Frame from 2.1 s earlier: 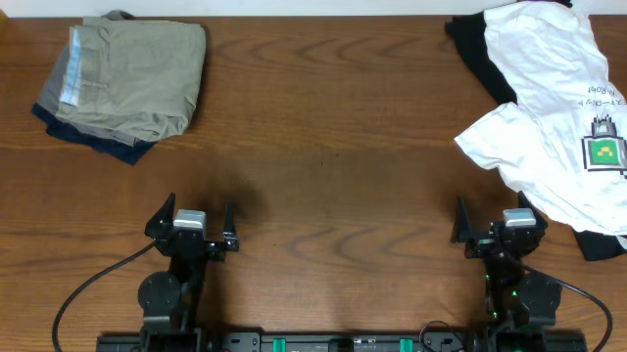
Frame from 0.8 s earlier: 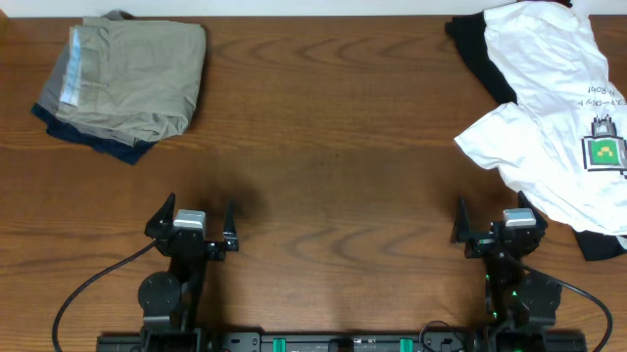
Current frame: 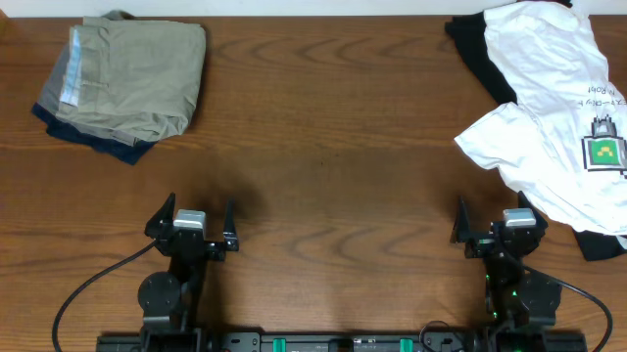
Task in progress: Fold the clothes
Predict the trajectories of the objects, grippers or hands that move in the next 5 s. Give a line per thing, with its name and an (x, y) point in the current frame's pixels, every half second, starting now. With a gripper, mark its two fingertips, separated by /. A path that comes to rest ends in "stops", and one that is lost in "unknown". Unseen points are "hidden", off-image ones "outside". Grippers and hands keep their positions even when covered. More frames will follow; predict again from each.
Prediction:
white printed T-shirt: (558, 122) (558, 122) (558, 122) (558, 122) (558, 122) (558, 122) (557, 123) (541, 114) (471, 130) (431, 134) (399, 135)
robot's left gripper: (177, 196)/(230, 203) (182, 191)/(234, 200) (184, 147)/(235, 154) (206, 152)/(250, 156) (207, 152)/(250, 156) (207, 152)/(250, 156) (206, 147)/(250, 152) (206, 141)/(250, 145) (177, 123)/(230, 130) (155, 136)/(208, 137) (148, 138)/(201, 136)
robot's right gripper: (459, 197)/(515, 192) (465, 192)/(524, 187) (470, 142)/(528, 136) (465, 137)/(504, 139) (505, 157)/(525, 177) (504, 167)/(515, 179) (498, 172)/(498, 172) (486, 95)/(486, 95) (375, 86)/(375, 86) (284, 84)/(284, 84) (238, 102)/(273, 90)

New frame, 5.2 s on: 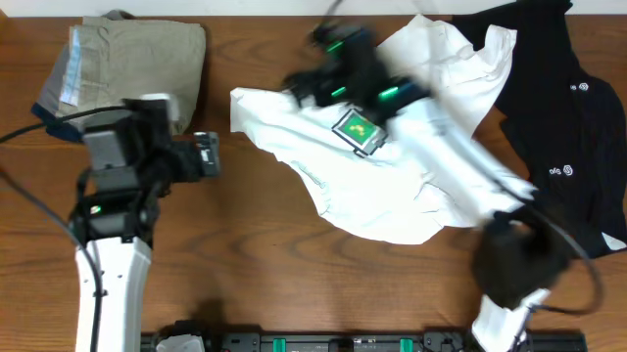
white printed T-shirt: (386, 136) (386, 136) (386, 136) (386, 136) (381, 131) (375, 125) (365, 120) (342, 127) (335, 138) stops
robot's left gripper: (170, 136)/(221, 138) (311, 144)/(348, 170) (393, 158)/(424, 191) (416, 182)/(439, 214) (430, 184)/(444, 205) (433, 200)/(433, 201) (372, 144)/(373, 145) (301, 126)/(302, 127) (288, 124)/(289, 125) (274, 120)/(275, 120) (274, 120)/(275, 120)
robot's right gripper: (297, 78)/(339, 69) (445, 43)/(492, 52) (454, 55)/(501, 65) (463, 54)/(509, 64) (466, 55)/(510, 65) (466, 57)/(510, 67) (479, 59)/(522, 71) (465, 88)/(509, 106) (430, 152)/(463, 160) (392, 155)/(414, 142) (400, 168)/(411, 157)

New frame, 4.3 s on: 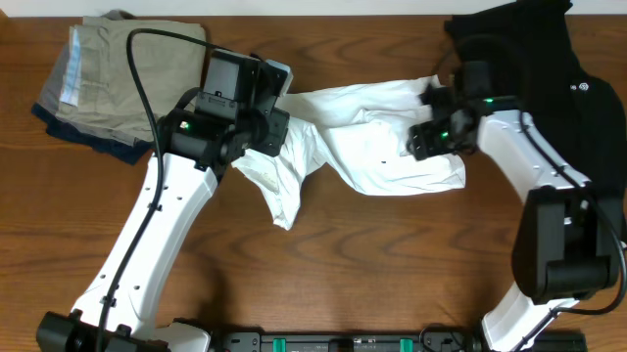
robot's left gripper: (276, 120)/(277, 121) (274, 120)/(275, 120) (274, 120)/(275, 120) (259, 113)/(260, 113) (232, 107)/(233, 107) stops
robot's right gripper: (406, 148)/(434, 140) (396, 159)/(411, 146) (407, 164)/(407, 164) (454, 104)/(454, 104) (503, 89)/(503, 89) (461, 62)/(461, 62) (411, 96)/(444, 94) (422, 145)/(448, 146) (425, 134)/(447, 134) (431, 147)/(450, 147) (440, 147)/(449, 147)

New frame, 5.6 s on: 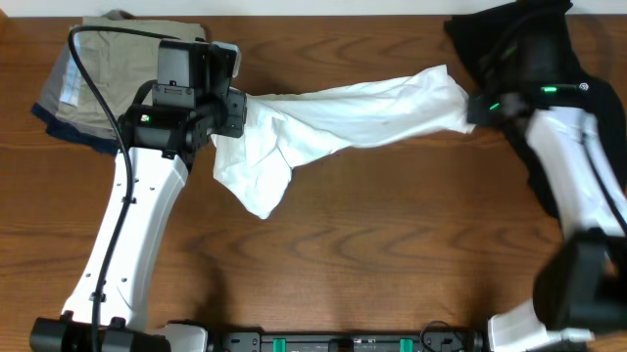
white printed T-shirt: (331, 125) (332, 124) (333, 121) (347, 105) (346, 102) (322, 217) (373, 209) (366, 175) (360, 168) stops
robot's left gripper: (231, 101)/(232, 101) (230, 100)/(231, 101) (226, 94)/(227, 94) (211, 78)/(213, 78) (143, 66)/(145, 67) (62, 207)/(65, 207) (160, 86)/(162, 86) (229, 59)/(230, 59) (250, 39)/(251, 39) (261, 28)/(262, 28) (232, 51)/(269, 55)
robot's right gripper: (479, 103)/(479, 103) (503, 98)/(503, 98) (505, 94)/(505, 94) (519, 90)/(519, 90) (612, 61)/(612, 61) outside outside (540, 92)/(540, 92) (494, 72)/(494, 72) (470, 65)/(470, 65) (466, 74)/(466, 74)

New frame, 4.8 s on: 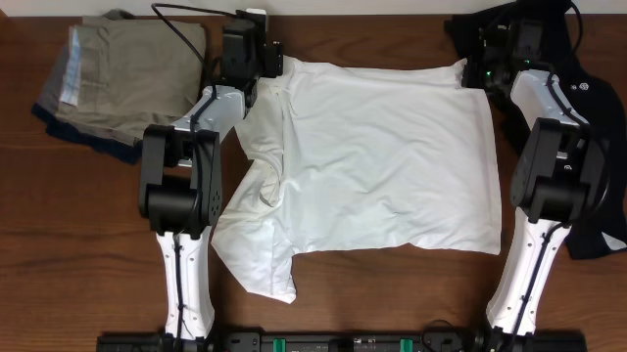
robot's left gripper: (245, 38)/(278, 42) (235, 53)/(270, 61) (252, 68)/(268, 72) (255, 74)/(271, 78) (261, 72)/(273, 70) (268, 77)/(274, 76) (269, 61)/(270, 60) (242, 7)/(243, 7) (241, 46)/(260, 46) (247, 64)/(272, 63) (261, 65)/(265, 64)

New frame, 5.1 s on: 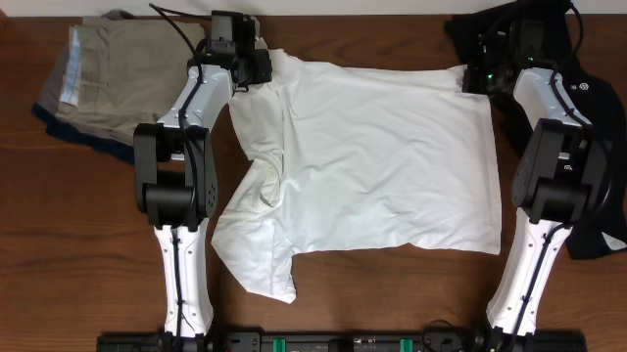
white printed T-shirt: (359, 164) (357, 161) (356, 158) (356, 156) (356, 156) (356, 156) (352, 156) (345, 154) stops
robot's left gripper: (263, 62)/(264, 61) (267, 15)/(268, 15) (258, 28)/(298, 38) (226, 106)/(269, 114) (239, 152)/(272, 153) (248, 140)/(266, 140) (242, 136)/(248, 136) (201, 100)/(210, 100) (160, 102)/(207, 100) (154, 144)/(208, 136) (232, 209)/(279, 209)
robot's right gripper: (466, 80)/(466, 80) (466, 80)/(466, 80) (466, 81)/(466, 81) (465, 83)/(466, 83) (463, 83)/(466, 84) (462, 83)/(466, 84) (462, 83)/(467, 84) (462, 83)/(467, 84) (456, 88)/(474, 91) (472, 104)/(500, 110) (447, 177)/(475, 184)

